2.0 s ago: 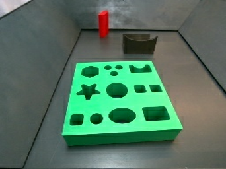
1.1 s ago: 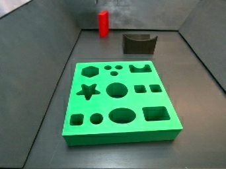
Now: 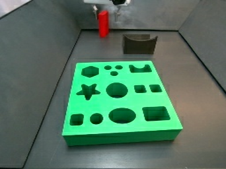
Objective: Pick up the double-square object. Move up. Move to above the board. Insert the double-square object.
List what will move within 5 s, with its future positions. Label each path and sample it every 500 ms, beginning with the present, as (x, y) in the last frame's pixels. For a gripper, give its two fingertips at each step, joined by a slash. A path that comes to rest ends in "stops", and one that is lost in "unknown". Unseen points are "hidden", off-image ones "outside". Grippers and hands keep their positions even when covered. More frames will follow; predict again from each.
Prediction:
red double-square peg: (103, 24) (107, 25) (106, 24) (106, 18) (108, 8) (110, 2) (109, 1) (107, 1) (106, 1) (105, 1) (107, 2)
gripper: (116, 21)/(99, 20) (111, 21)/(104, 21) (110, 21)/(103, 20) (111, 14)/(103, 14) (113, 3)/(104, 2) outside outside outside outside outside outside

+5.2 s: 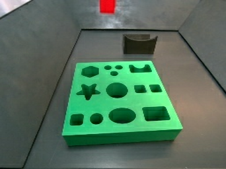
red double-square peg: (107, 3) (115, 9) (122, 14) (128, 19) (139, 31) (145, 41) (147, 49) (151, 58) (153, 67) (150, 72) (147, 77)
gripper: outside outside outside (138, 10)/(122, 5) (149, 30)/(137, 23) (149, 39)/(141, 31) (151, 49)/(147, 40) (152, 58)/(148, 50) (155, 69)/(151, 60) (158, 70)/(152, 61) (150, 77)/(146, 68)

